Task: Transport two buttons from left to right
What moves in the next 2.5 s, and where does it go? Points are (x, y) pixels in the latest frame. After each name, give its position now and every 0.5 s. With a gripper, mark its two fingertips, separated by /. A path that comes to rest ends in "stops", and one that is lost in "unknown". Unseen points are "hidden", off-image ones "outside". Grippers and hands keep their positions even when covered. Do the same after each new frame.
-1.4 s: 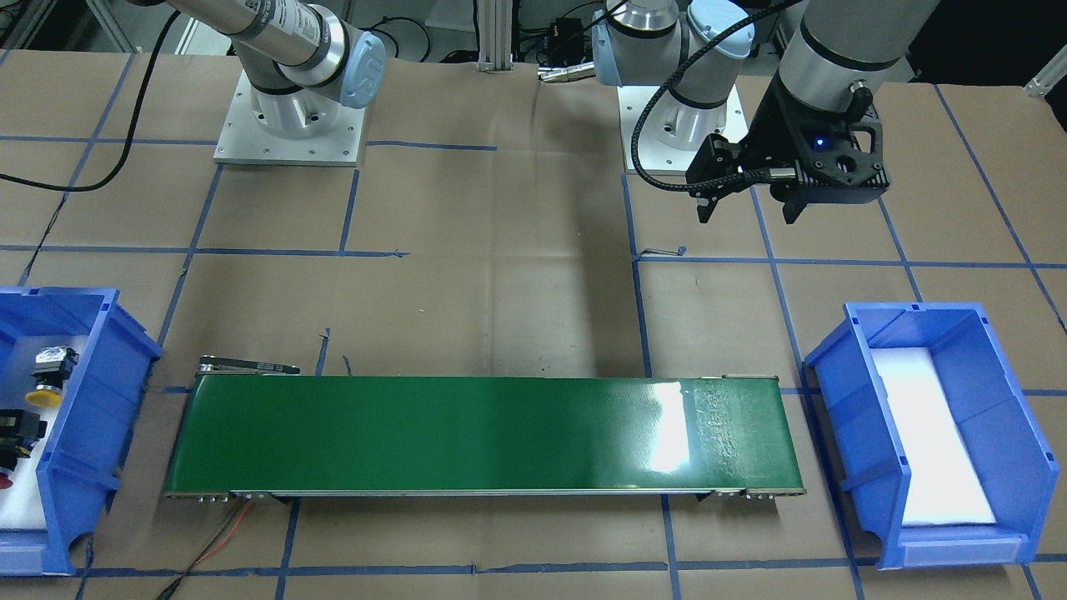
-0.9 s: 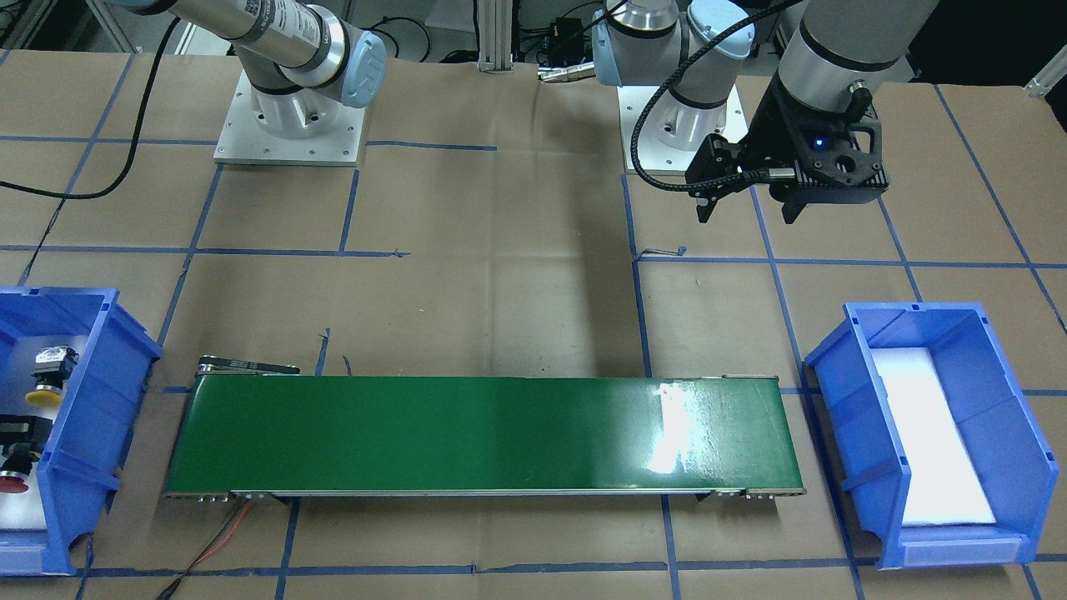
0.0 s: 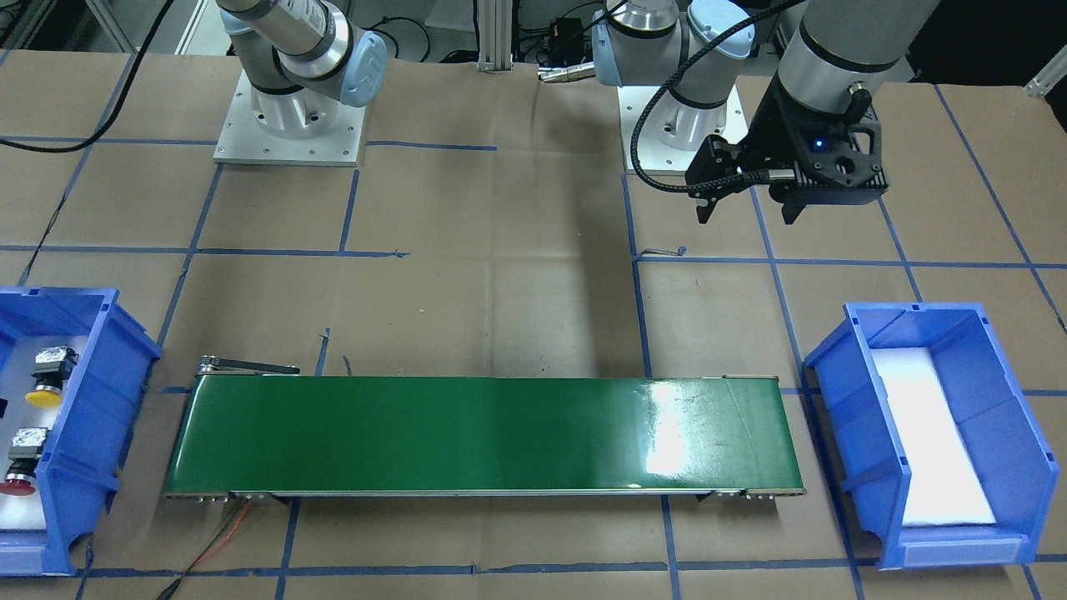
robot's right gripper: (1, 410)/outside (71, 333)/outside (283, 260)/(194, 270) (319, 194)/(238, 196) (312, 189)/(231, 189) (313, 190)/(231, 191)

